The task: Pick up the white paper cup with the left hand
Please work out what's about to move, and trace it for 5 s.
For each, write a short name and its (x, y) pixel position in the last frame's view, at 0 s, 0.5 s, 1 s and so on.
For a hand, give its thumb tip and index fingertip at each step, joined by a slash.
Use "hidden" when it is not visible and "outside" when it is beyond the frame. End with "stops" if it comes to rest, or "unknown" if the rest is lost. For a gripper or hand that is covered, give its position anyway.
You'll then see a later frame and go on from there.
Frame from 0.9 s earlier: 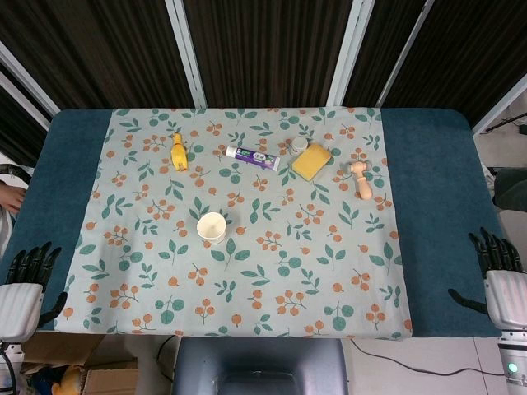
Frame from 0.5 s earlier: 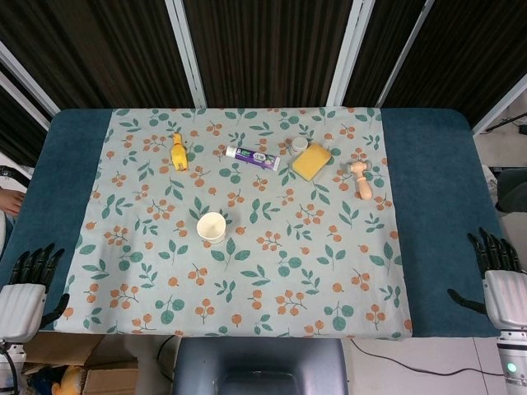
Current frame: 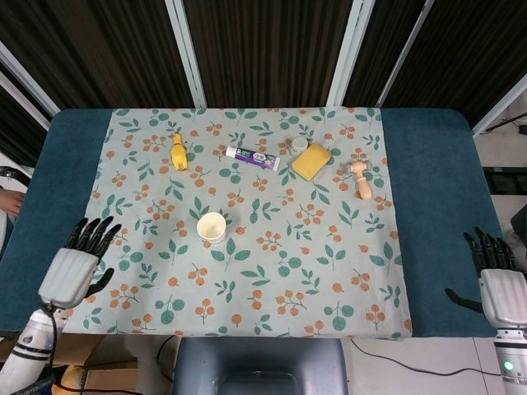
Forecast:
left robot hand: (112, 268)/(120, 225) (178, 257)/(200, 218) (219, 253)/(247, 218) (217, 242)/(236, 213) (216, 241)/(233, 221) (216, 245)/(231, 220) (212, 238)/(220, 218) (208, 247)/(215, 222) (206, 246)/(216, 208) (207, 248)/(231, 215) (214, 250)/(236, 225)
right robot hand: (445, 289)/(464, 233) (448, 289)/(467, 233) (450, 290)/(470, 234) (453, 291)/(474, 235) (451, 291)/(470, 236) (450, 291)/(468, 235) (449, 293)/(467, 238) (449, 295)/(465, 239) (452, 294)/(469, 239) (453, 293)/(471, 239) (458, 292)/(477, 238)

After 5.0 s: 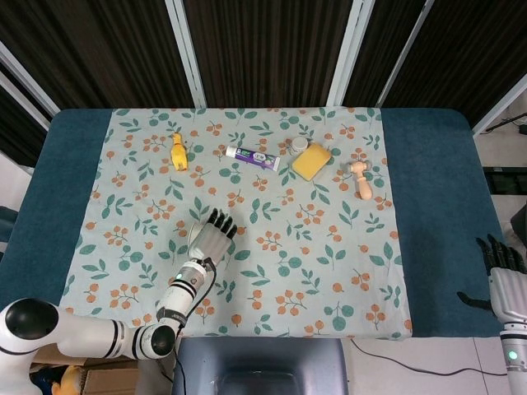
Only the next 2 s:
white paper cup: (207, 237) (207, 237) (220, 232) (216, 223) (212, 232)
left robot hand: (214, 250)/(236, 225) (212, 248)/(227, 234) (220, 246)/(237, 221) (220, 231)/(223, 207) (217, 240)/(220, 216)

